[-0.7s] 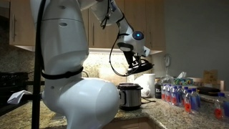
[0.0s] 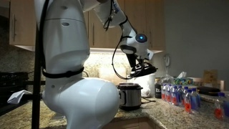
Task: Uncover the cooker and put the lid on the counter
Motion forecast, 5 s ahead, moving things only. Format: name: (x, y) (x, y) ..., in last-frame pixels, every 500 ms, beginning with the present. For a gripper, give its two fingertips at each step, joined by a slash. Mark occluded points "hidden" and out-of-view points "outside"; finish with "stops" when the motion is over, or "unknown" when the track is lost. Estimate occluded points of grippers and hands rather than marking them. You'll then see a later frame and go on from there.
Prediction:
black cooker lid: (143, 71) (157, 73) (171, 76) (186, 88) (199, 100) (201, 108) (203, 116) (204, 119) (204, 121) (204, 123) (201, 123)
gripper: (140, 65)/(140, 64) (150, 66)/(149, 66) (166, 67)/(166, 66) (175, 76)/(175, 76) (194, 88)/(193, 87) (211, 95)/(211, 94) (206, 101)/(206, 100) (208, 112)/(208, 111) (202, 111)/(202, 109) (199, 114)/(198, 105) (202, 116)/(199, 101)

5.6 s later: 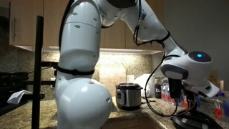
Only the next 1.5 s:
gripper: (189, 110)/(186, 96) (201, 83)/(191, 71) (196, 66)/(181, 61) (179, 71)/(164, 68)

